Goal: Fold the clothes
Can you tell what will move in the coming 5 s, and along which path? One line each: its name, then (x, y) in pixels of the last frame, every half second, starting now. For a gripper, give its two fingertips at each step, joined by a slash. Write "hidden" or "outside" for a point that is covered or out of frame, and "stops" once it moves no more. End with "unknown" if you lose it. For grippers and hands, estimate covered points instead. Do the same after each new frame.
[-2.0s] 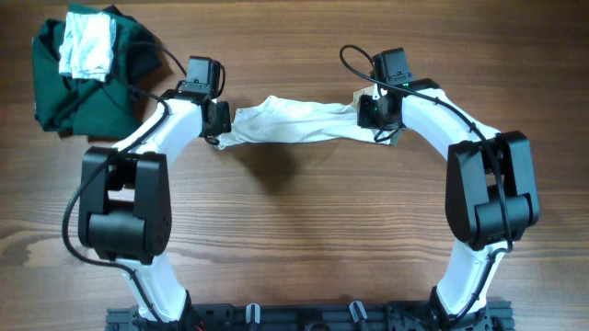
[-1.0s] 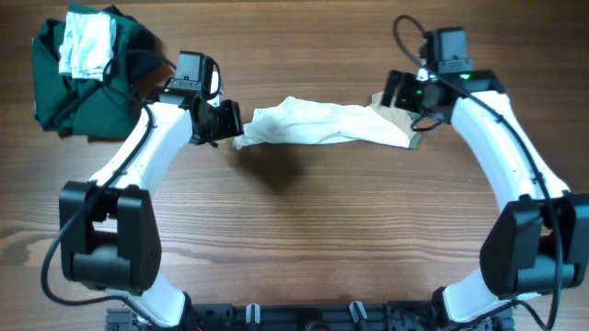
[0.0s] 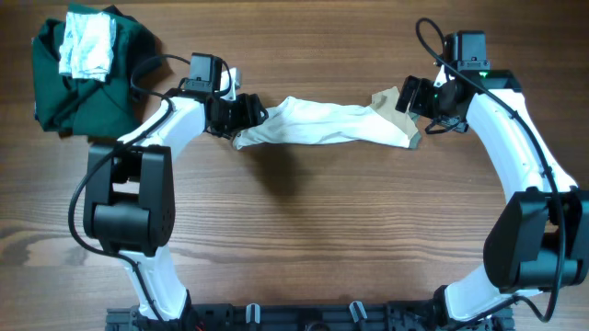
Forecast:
white garment with tan sleeves: (329, 122) (329, 122) (329, 122) (328, 122) (326, 122) (334, 123) (341, 123) (324, 124) (311, 124) (303, 123) (295, 124)
robot's left gripper: (244, 123)/(268, 116) (256, 120)/(278, 114) (257, 120)/(279, 114) (257, 120)/(280, 114) (257, 120)/(281, 113) (257, 120)/(281, 113) (257, 120)/(281, 113) (257, 120)/(281, 113) (249, 117)/(279, 108) (224, 115)/(251, 102) (223, 115)/(251, 102)
robot's right gripper: (401, 102)/(441, 117) (388, 119)/(426, 131) (379, 120)/(415, 132) (379, 118)/(411, 128) (393, 122)/(394, 123) (418, 118)/(419, 118) (394, 107)/(395, 108) (342, 111)/(343, 111) (328, 107)/(329, 108) (309, 97)/(310, 97) (280, 105)/(282, 106)

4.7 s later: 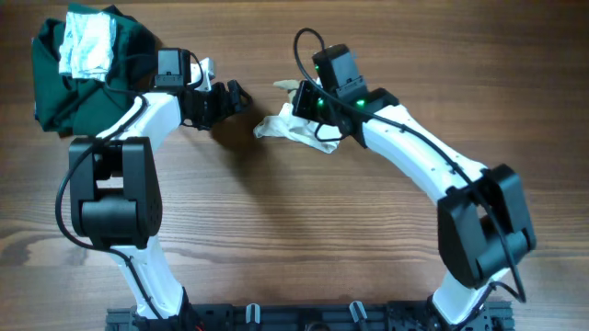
white garment with tan sleeves: (300, 123) (291, 124) (286, 125) (286, 125) (286, 125) (284, 125) (295, 122) (305, 120) (308, 117) (304, 116) (317, 118)
robot's right gripper: (295, 102)/(297, 102) (269, 104)/(289, 111) (294, 97)/(326, 112) (328, 120)/(361, 127) (311, 133)/(339, 140) (320, 141)/(324, 143) (356, 139)/(357, 139) (387, 113)/(387, 113) (334, 119)/(334, 119) (335, 113)/(335, 113) (355, 118)/(356, 118)

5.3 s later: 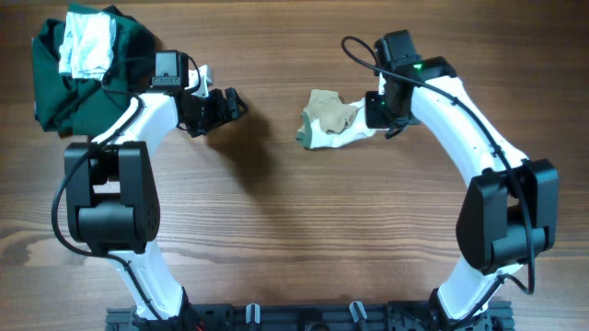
white garment with tan sleeves: (336, 120) (366, 131) (373, 134) (373, 134) (373, 134) (373, 134) (373, 134) (379, 139) (361, 135) (341, 136) (320, 141)
robot's right gripper: (382, 120)/(382, 120) (403, 127)/(416, 126) (404, 127)/(441, 138) (395, 133)/(423, 152) (406, 136)/(435, 156) (401, 132)/(428, 152) (399, 133)/(419, 149) (419, 150)/(419, 151) (419, 122)/(420, 122) (373, 122)/(374, 122) (354, 123)/(355, 123)

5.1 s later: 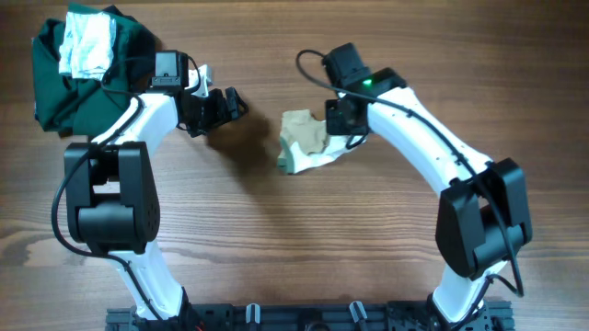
white garment with tan sleeves: (316, 142) (314, 142) (343, 138) (336, 139) (362, 139) (370, 137) (327, 144) (373, 144) (373, 145) (357, 147) (344, 149)
robot's left gripper: (217, 123)/(248, 110) (227, 140)/(251, 126) (247, 147)/(275, 135) (247, 143)/(275, 132) stops
robot's right gripper: (343, 125)/(345, 125) (342, 122)/(344, 122) (379, 123)/(382, 123) (364, 122)/(367, 122) (386, 128)/(388, 129) (405, 122)/(407, 122) (339, 133)/(342, 133) (420, 132)/(421, 132) (355, 137)/(361, 137) (312, 149)/(342, 145) (301, 149)/(331, 149)

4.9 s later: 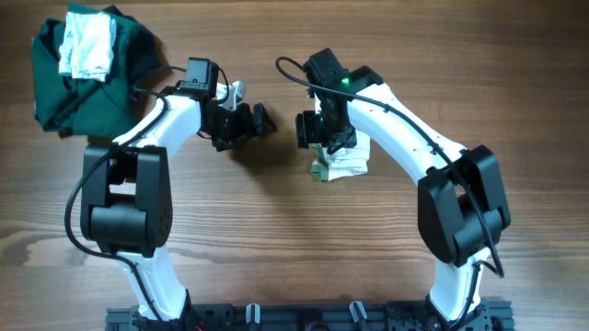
white garment with tan sleeves: (344, 149) (344, 149) (344, 149) (344, 149) (344, 149) (344, 149) (344, 149) (335, 141) (293, 104) (257, 71) (221, 39)
robot's left gripper: (246, 141)/(276, 130) (246, 141)/(276, 130) (259, 148)/(287, 133) (313, 157)/(342, 146) (305, 161)/(337, 145) (314, 159)/(346, 145) (329, 155)/(343, 149) (335, 152)/(335, 152) (289, 108)/(289, 108) (248, 80)/(248, 79) (210, 37)/(210, 37)
robot's right gripper: (301, 144)/(331, 144) (298, 145)/(327, 145) (417, 91)/(459, 110) (424, 91)/(466, 108) (423, 93)/(466, 111) (423, 93)/(466, 110) (423, 93)/(466, 110) (424, 93)/(466, 110) (424, 86)/(467, 103) stops

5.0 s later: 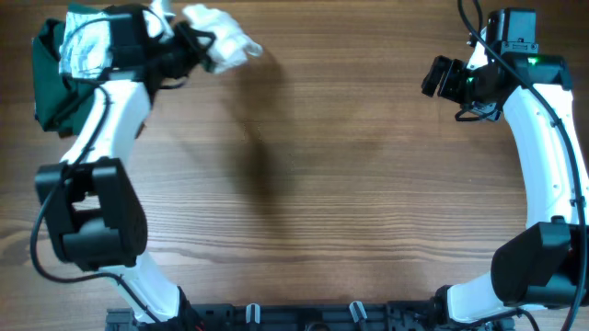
white garment with tan sleeves: (221, 39) (106, 55) (72, 78) (78, 57) (81, 44) (85, 38) (85, 42) (78, 46) stops
robot's left gripper: (210, 37)/(210, 37) (99, 54)/(99, 53) (61, 72)/(62, 71) (65, 49)/(65, 49) (80, 36)/(80, 36) (81, 25)/(81, 25) (90, 53)/(92, 47) (70, 72)/(74, 55) (54, 77)/(61, 52) (22, 31)/(22, 31) (69, 24)/(69, 24)

